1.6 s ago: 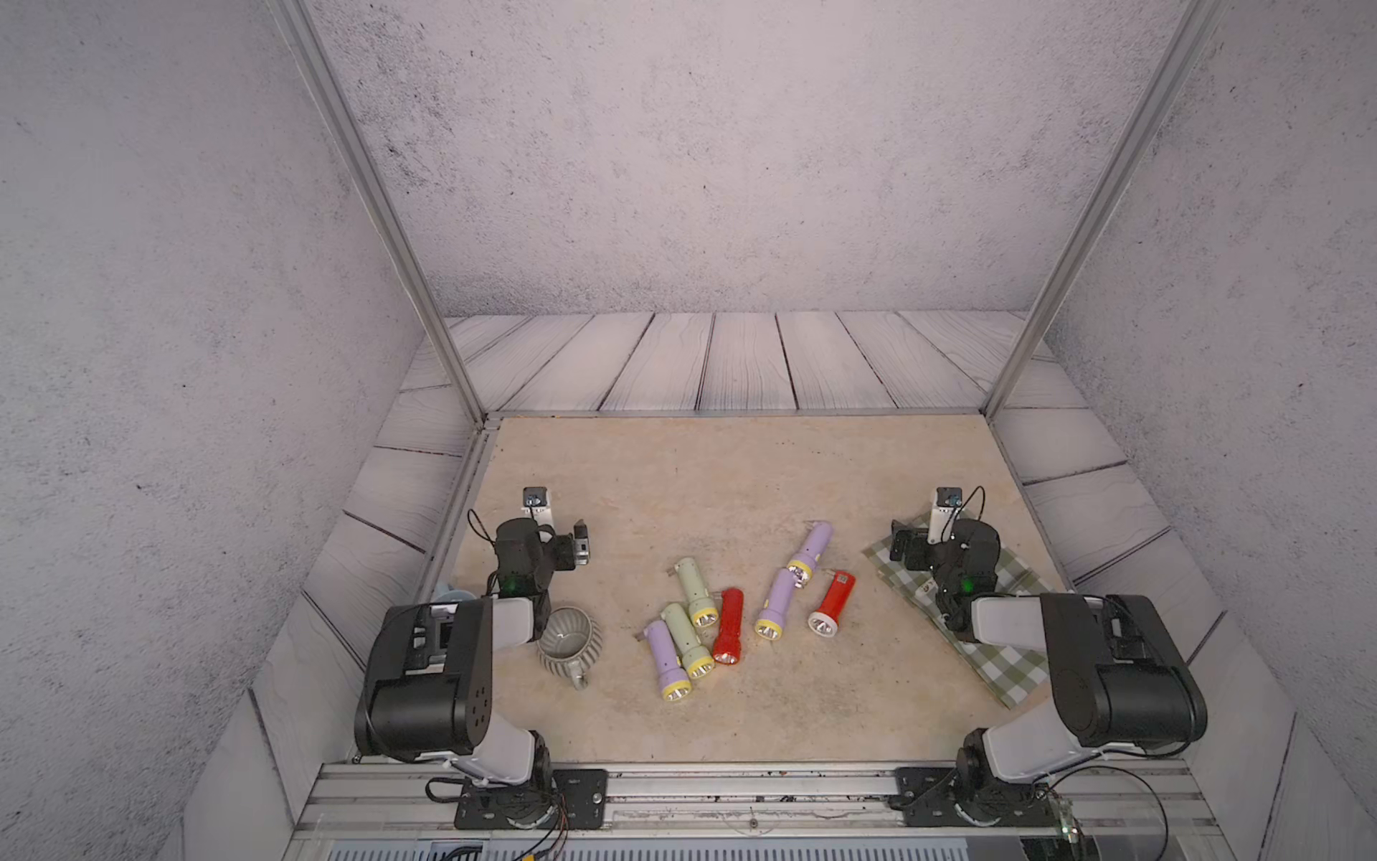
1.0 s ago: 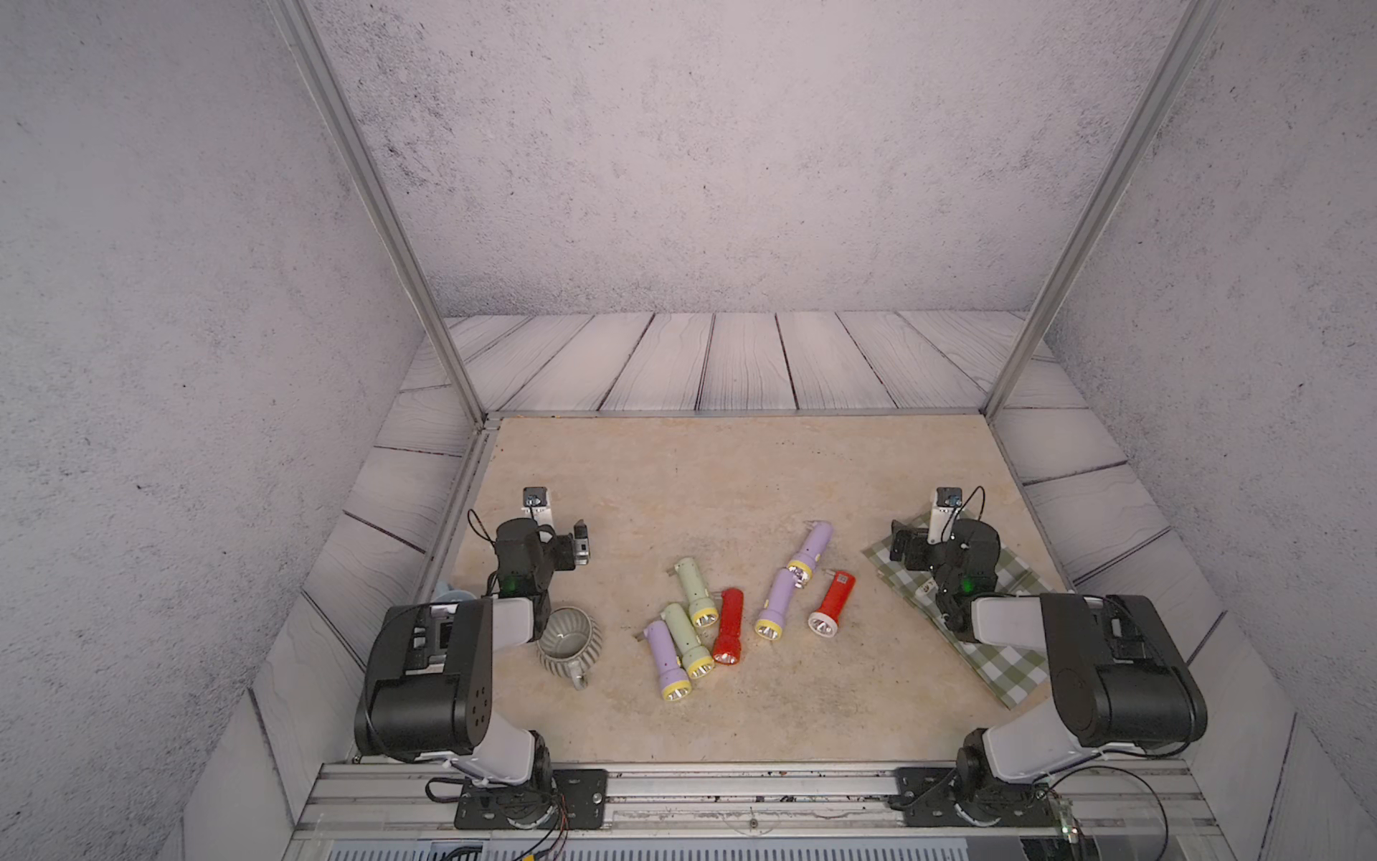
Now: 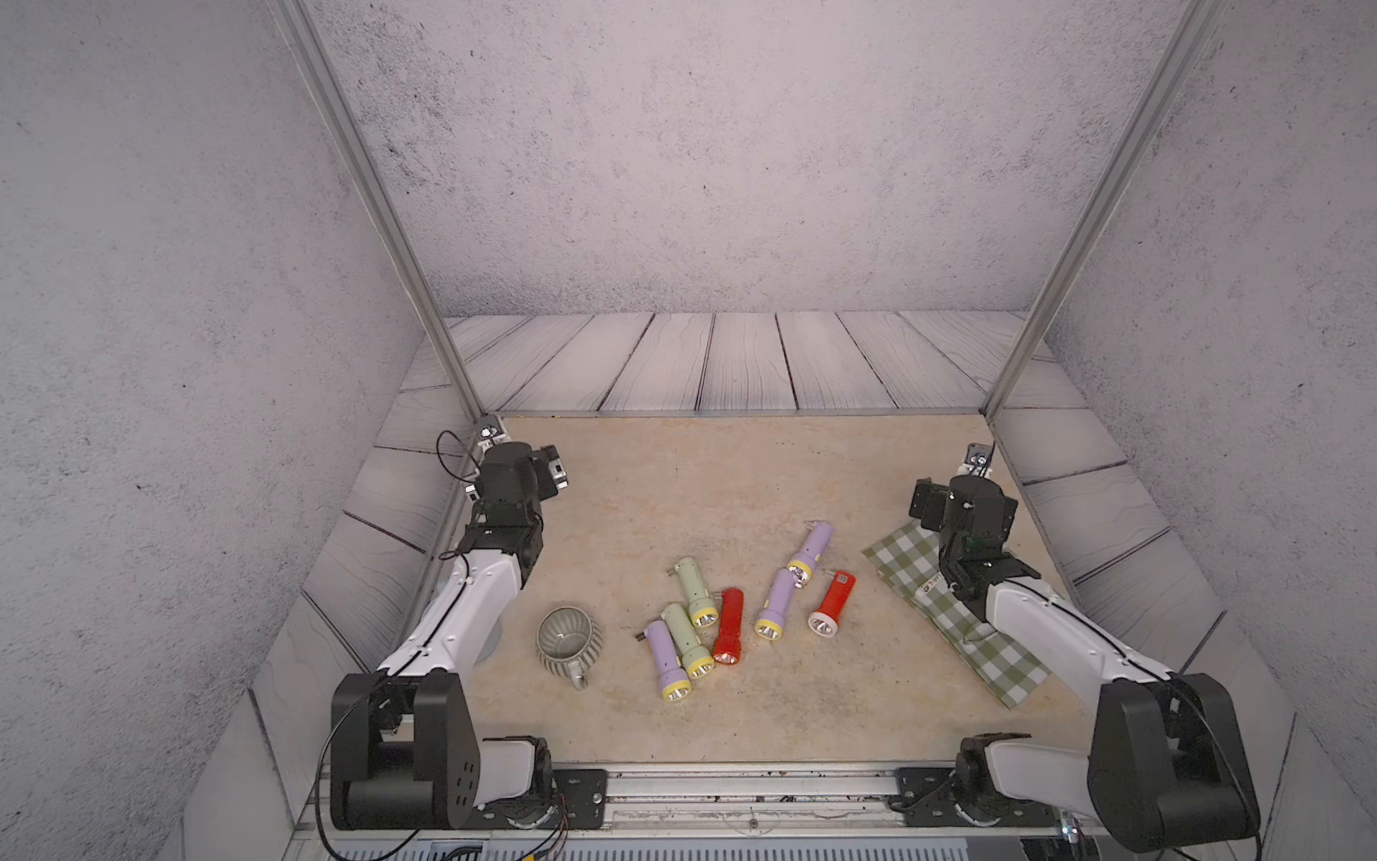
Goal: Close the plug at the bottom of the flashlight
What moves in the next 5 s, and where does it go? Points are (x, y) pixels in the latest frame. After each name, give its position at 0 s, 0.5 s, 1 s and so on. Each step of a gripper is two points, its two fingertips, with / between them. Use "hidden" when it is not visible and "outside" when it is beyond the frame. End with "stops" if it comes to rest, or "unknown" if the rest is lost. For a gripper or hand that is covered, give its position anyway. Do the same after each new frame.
light green flashlight: (695, 592) (695, 592) (695, 592) (695, 592) (695, 592) (694, 591) (692, 584) (691, 569) (682, 496) (680, 474) (713, 527)
robot's left gripper: (489, 474)/(544, 452) (491, 496)/(531, 453) (573, 525)/(628, 507) (641, 602)/(686, 602) (659, 592)/(704, 592) (674, 591)/(712, 589) (679, 591)/(704, 589) (682, 574)/(702, 572) (669, 481)/(690, 479) (676, 474)/(697, 479) (718, 511)/(731, 530)
robot's right gripper: (930, 481)/(990, 495) (880, 465)/(943, 465) (834, 535)/(856, 530) (828, 578)/(858, 570) (829, 580)/(862, 572) (832, 579)/(866, 571) (831, 579)/(866, 570) (833, 581)/(869, 573) (836, 578)/(870, 570) (836, 575)/(868, 569) (810, 551)/(840, 539)

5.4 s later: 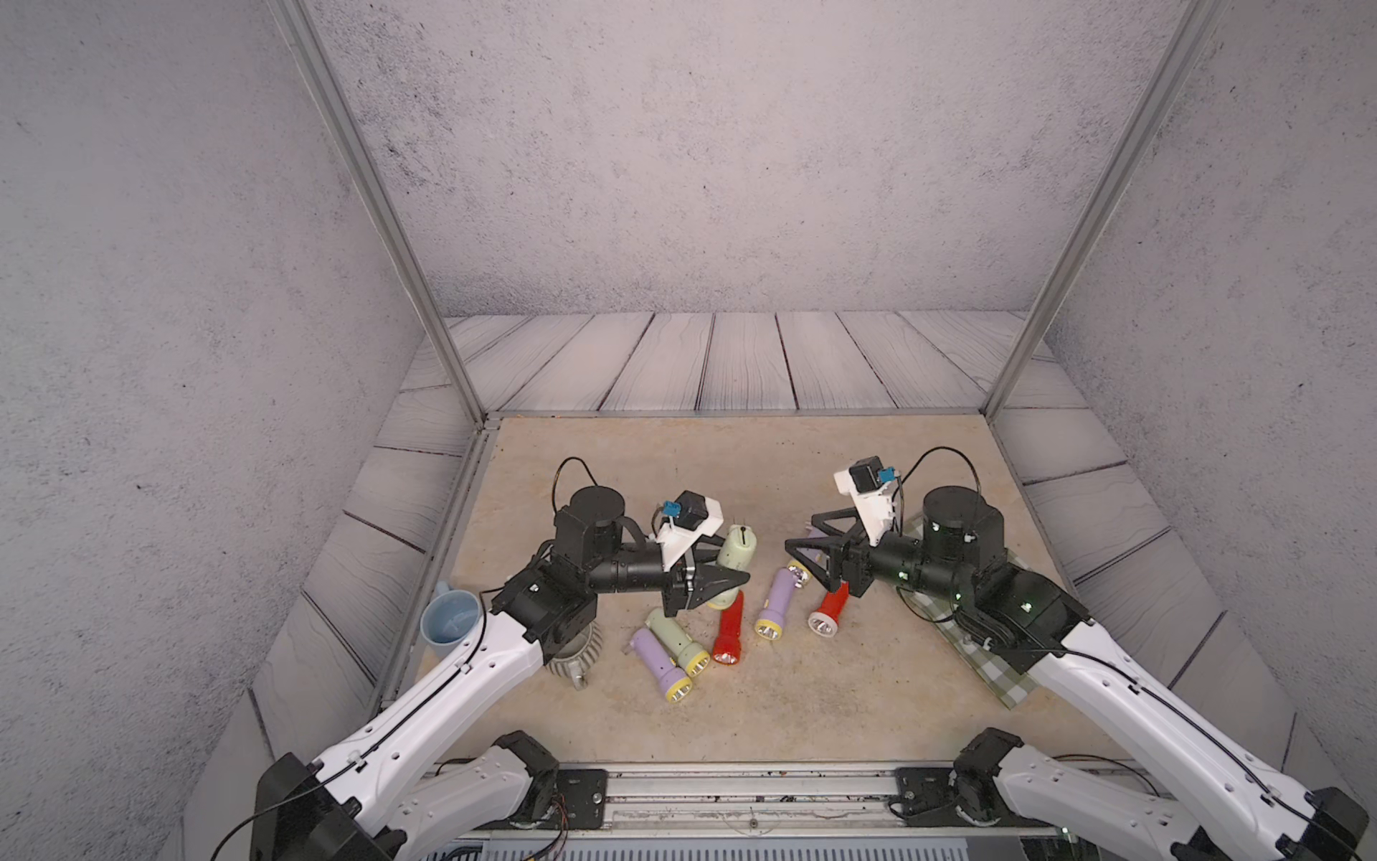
light green flashlight: (731, 566) (742, 601) (749, 596) (734, 480) stops
robot's left gripper: (742, 552)/(749, 576) (756, 590)/(758, 619) (762, 584)/(764, 612) (750, 471)/(752, 493) (758, 452)/(757, 474) (757, 463)/(757, 482) stops
robot's right gripper: (788, 544)/(813, 521) (793, 558)/(809, 525) (793, 575)/(812, 533) (769, 510)/(793, 471) (769, 435)/(787, 400) (760, 454)/(773, 417) (748, 455)/(761, 425) (738, 461)/(749, 435) (738, 460)/(748, 437) (737, 464)/(748, 437) (740, 472)/(752, 443)

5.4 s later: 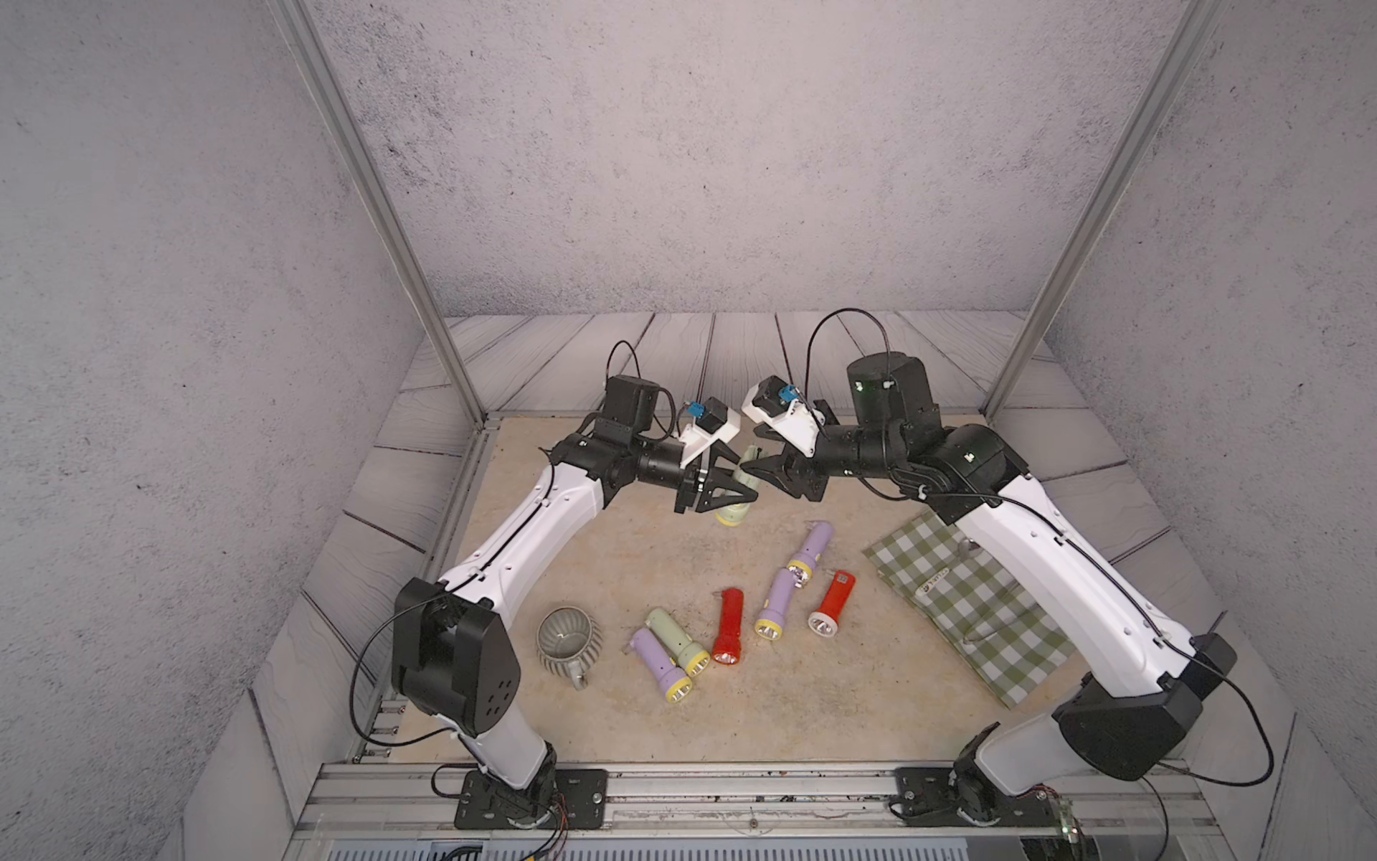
robot's right gripper: (742, 467)/(756, 435) (743, 470)/(756, 440) (745, 477)/(756, 451) (749, 476)/(759, 456) (748, 474)/(755, 459) (744, 471)/(746, 466) (767, 471)/(782, 444) (748, 464)/(762, 440) (745, 466)/(758, 443) (741, 461)/(749, 446) (744, 476)/(763, 442)

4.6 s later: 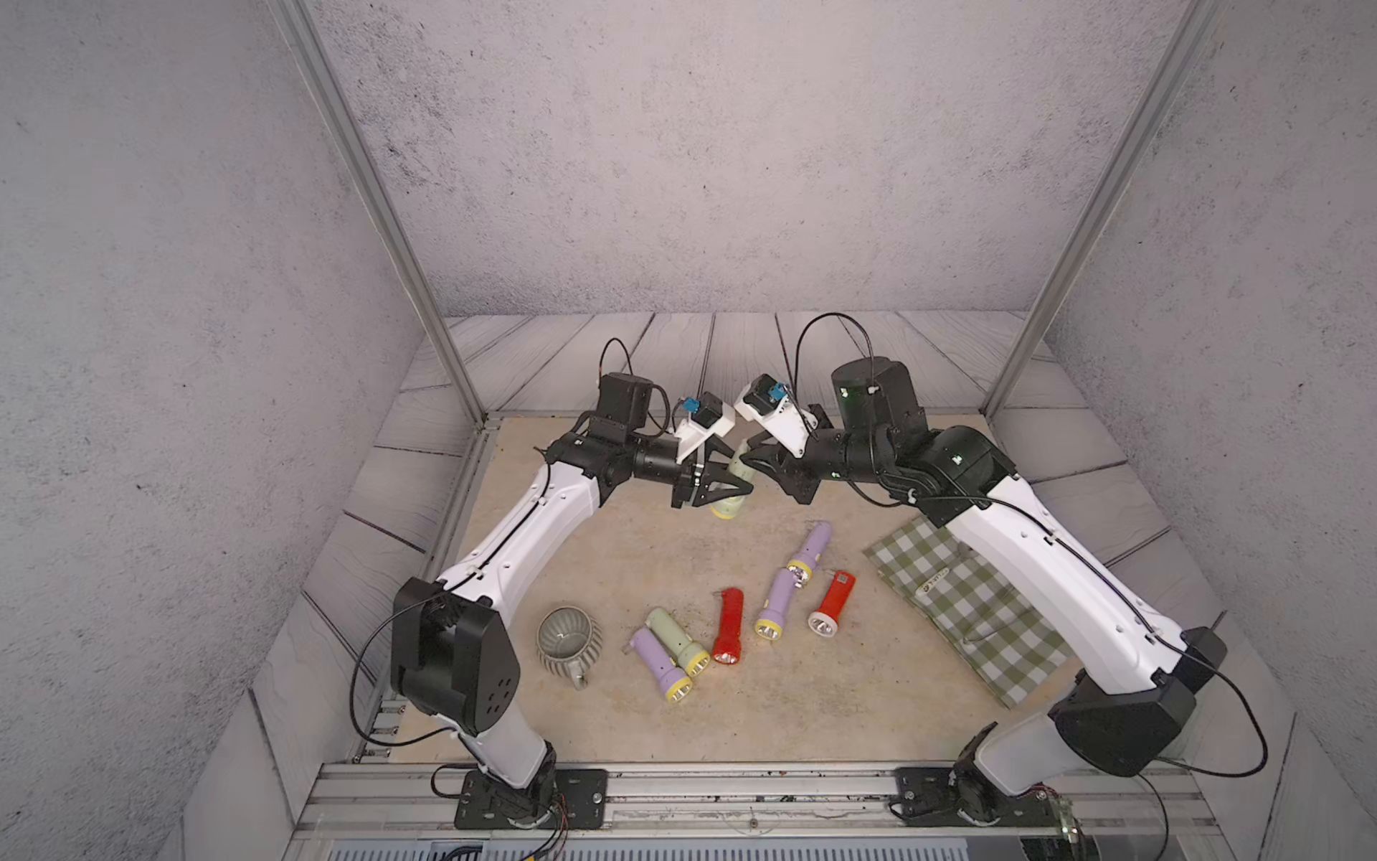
light green flashlight: (736, 480) (727, 467) (652, 454) (636, 491) (620, 527) stops
robot's left gripper: (752, 469)/(753, 488) (738, 456)/(747, 469) (653, 451)/(670, 451) (619, 513)/(637, 510) (614, 526)/(632, 522) (612, 528)/(634, 523) (606, 509)/(630, 504) (609, 484)/(634, 480) (659, 600)/(685, 598) (660, 636)/(688, 631) (665, 634)/(693, 630)
robot's right gripper: (741, 461)/(748, 447) (754, 478)/(777, 438) (797, 475)/(825, 454) (807, 499)/(836, 485) (806, 501)/(834, 488) (805, 504)/(833, 491) (803, 504)/(834, 490) (796, 516)/(831, 501) (810, 547)/(845, 535) (823, 547)/(861, 536) (822, 548)/(861, 537)

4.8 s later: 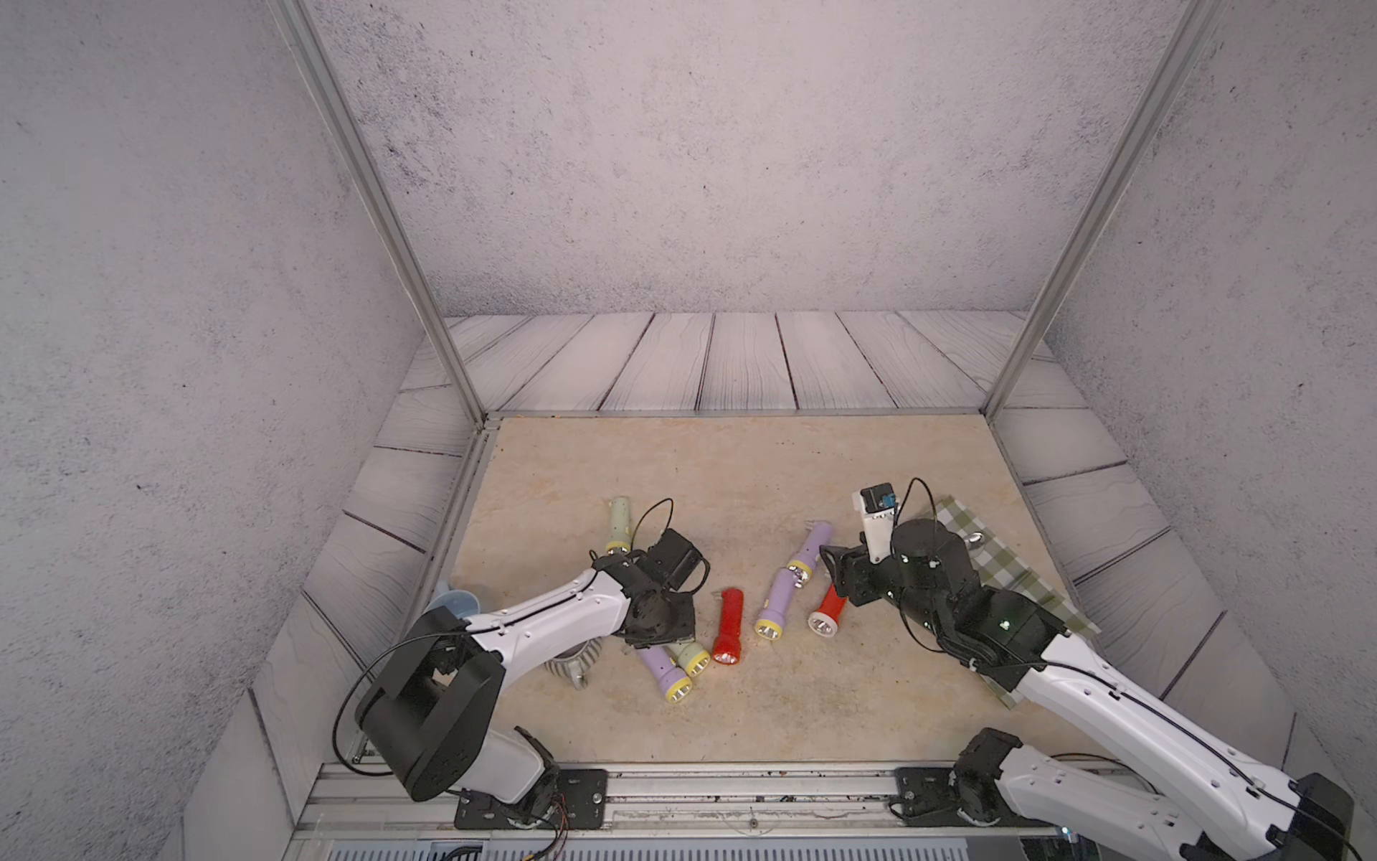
light green flashlight: (678, 641) (693, 633) (686, 629) (704, 591) (722, 553) (736, 524) stops
robot's left gripper: (662, 637)/(690, 633) (679, 618)/(706, 617) (681, 612)/(701, 613) (710, 514)/(729, 522) (725, 484)/(737, 503) (758, 502)/(758, 527) stops
robot's right gripper: (823, 548)/(861, 537) (822, 548)/(861, 537) (822, 547)/(862, 536) (825, 543)/(862, 533) (807, 499)/(843, 480) (779, 503)/(804, 464) (761, 517)/(781, 473) (744, 527)/(759, 488) (744, 525)/(757, 490) (742, 523)/(752, 496) (738, 521)/(745, 502)

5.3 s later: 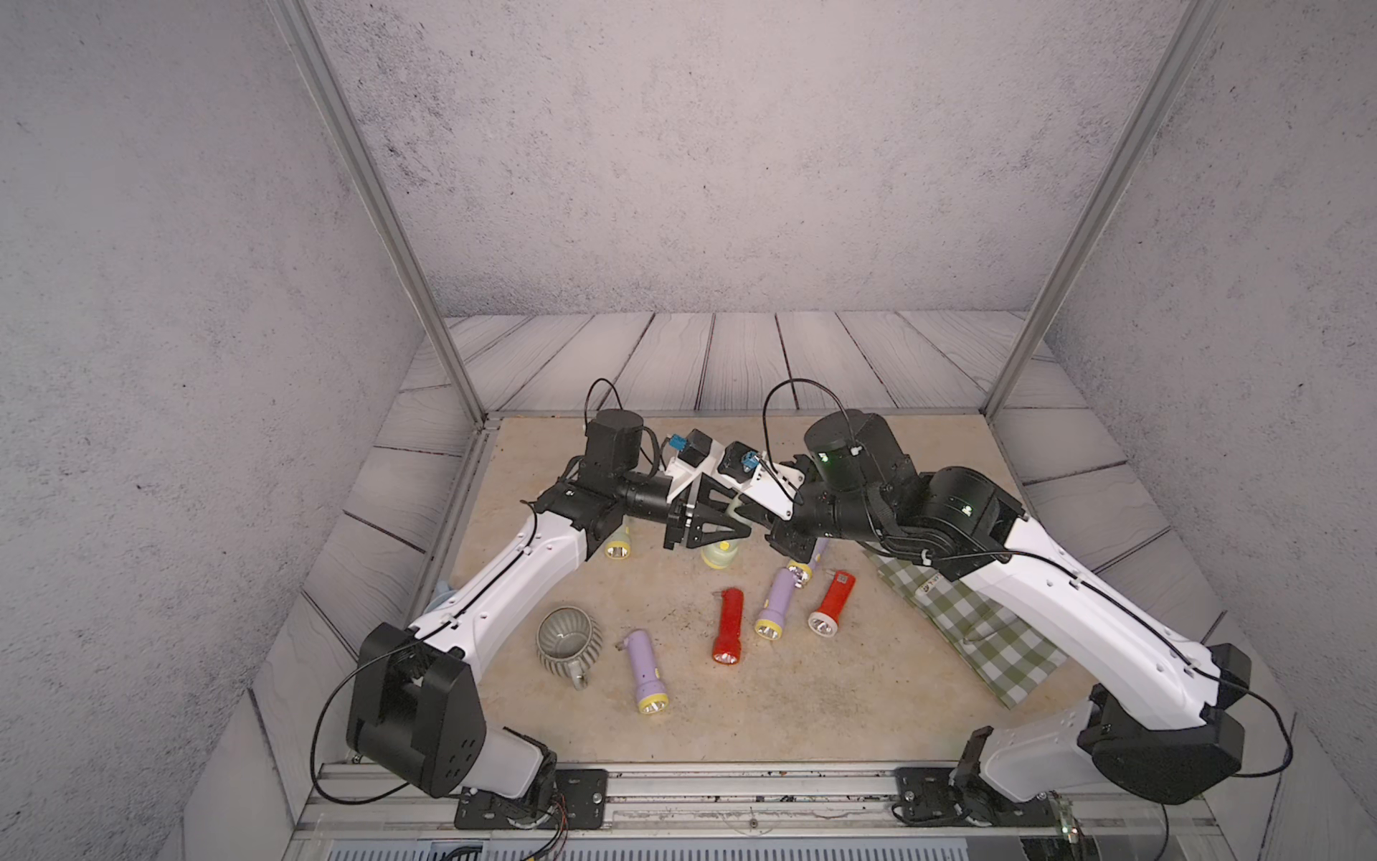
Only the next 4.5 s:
light green flashlight: (729, 530) (725, 519) (727, 512) (716, 480) (688, 483) (676, 524) (667, 529) (657, 533) stops
robot's left gripper: (754, 509)/(751, 529) (750, 499)/(748, 519) (750, 489)/(750, 509) (732, 447)/(744, 457) (685, 462)/(703, 461) (675, 520)/(692, 514) (663, 519)/(681, 514) (651, 524)/(669, 520) (641, 526)/(660, 522) (639, 525)/(661, 521)
robot's right gripper: (736, 515)/(740, 505) (732, 529)/(732, 528) (777, 523)/(780, 513) (767, 549)/(776, 528) (798, 555)/(812, 535) (820, 563)/(838, 544) stops

